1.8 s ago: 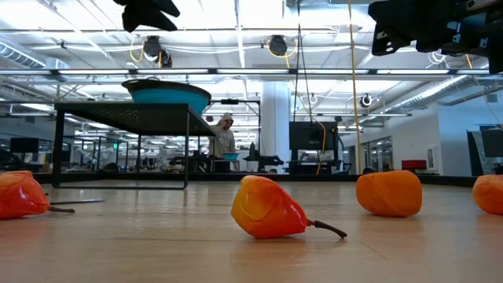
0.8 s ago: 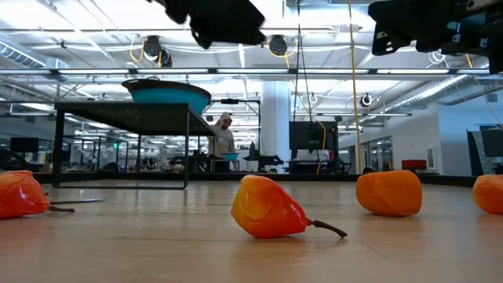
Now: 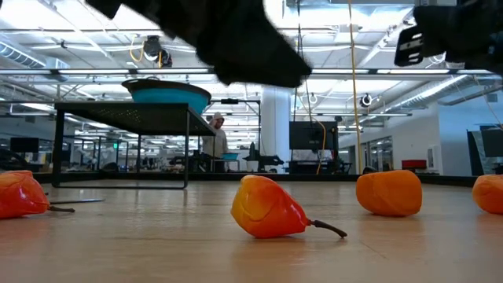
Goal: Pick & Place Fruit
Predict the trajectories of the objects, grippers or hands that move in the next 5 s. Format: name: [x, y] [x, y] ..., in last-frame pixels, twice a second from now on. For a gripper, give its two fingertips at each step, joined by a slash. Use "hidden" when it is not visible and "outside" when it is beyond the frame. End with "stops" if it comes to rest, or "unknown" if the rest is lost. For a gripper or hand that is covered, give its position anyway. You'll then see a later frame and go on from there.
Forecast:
orange mandarin: [389, 193] [389, 193] [389, 193] [389, 193] [389, 193] [387, 193] [385, 192] [343, 132] hidden hidden hidden
robot's left gripper: [304, 82]/[311, 69] [332, 97]/[344, 91] [346, 124]/[361, 118] [367, 133]/[394, 119] [366, 172]/[399, 166] [371, 189]/[407, 189] [380, 190]/[413, 190] [350, 138]/[359, 131] outside outside outside
robot's right gripper: [410, 14]/[410, 14] [396, 36]/[396, 36] [394, 39]/[394, 39] stops

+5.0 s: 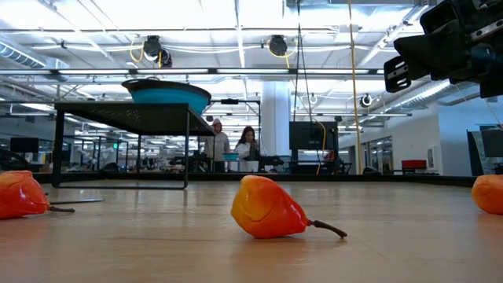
orange mandarin: hidden hidden hidden hidden [193, 47] [162, 26] [164, 57] [169, 78] hidden hidden hidden
robot's left gripper: outside outside outside [232, 28]/[224, 15] [200, 45]/[204, 48] [160, 27]/[166, 29] [167, 61]/[173, 60] [176, 89]/[183, 88] [169, 93]/[176, 91] [166, 93]/[176, 91] [165, 66]/[178, 58]

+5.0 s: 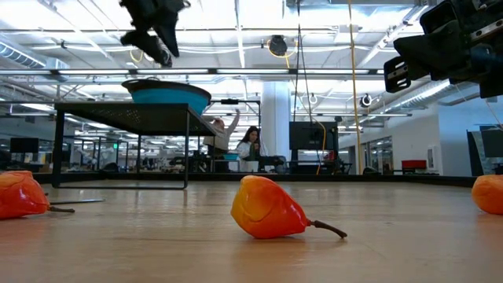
red-orange fruit: [17, 186] [17, 186] [17, 186] [17, 186] [17, 186] [18, 186] [19, 186] [19, 186] [19, 186] [20, 179] [48, 121]
robot's left gripper: [165, 66]/[178, 58] [131, 41]/[142, 25] [96, 47]/[102, 37] [60, 103]/[46, 104] [32, 140]/outside [39, 169]/outside [49, 181]/[10, 196] [45, 184]/[4, 198] [34, 187]/outside [27, 189]/outside [39, 139]/[20, 140]
robot's right gripper: [393, 43]/[393, 43] [393, 43]/[393, 43] [393, 43]/[393, 43] [393, 43]/[393, 43] [393, 42]/[393, 42] [393, 43]/[393, 43] [393, 43]/[393, 43] [393, 43]/[393, 43] [393, 43]/[393, 43] [391, 44]/[391, 44] [375, 53]/[375, 53]

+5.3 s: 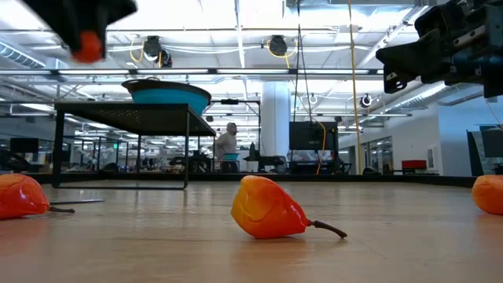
red-orange fruit: [86, 47] hidden hidden hidden hidden hidden [154, 35] [152, 39] [150, 43] hidden hidden
robot's left gripper: [97, 62]/[78, 56] outside outside outside outside [156, 12]/[143, 3] [160, 29]/[160, 32] [138, 29]/[144, 32] [154, 53]/[159, 52] [149, 83]/[155, 82] [150, 86]/[156, 85]

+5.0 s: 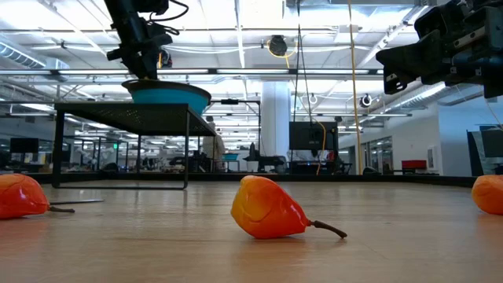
robot's left gripper: [150, 86]/[156, 85] [148, 86]/[158, 84] [152, 61]/[161, 54] [159, 26]/[157, 8] [142, 38]/[127, 19] [120, 93]/[83, 84] [82, 156]/[27, 156] [48, 203]/outside [40, 205]/outside [42, 197]/[11, 204] outside

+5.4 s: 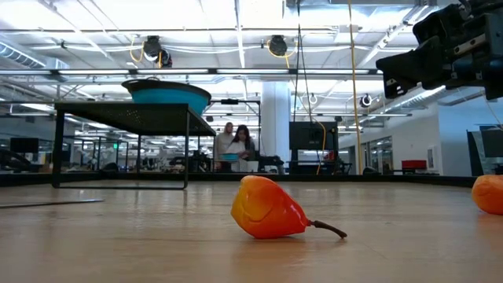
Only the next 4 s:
red pear with stem: hidden hidden hidden hidden hidden hidden [156, 49] [155, 69] hidden
robot's left gripper: outside outside outside outside outside [180, 18]/[182, 21] [157, 43]/[161, 45] [162, 73]/[166, 72] [152, 97]/[158, 96]

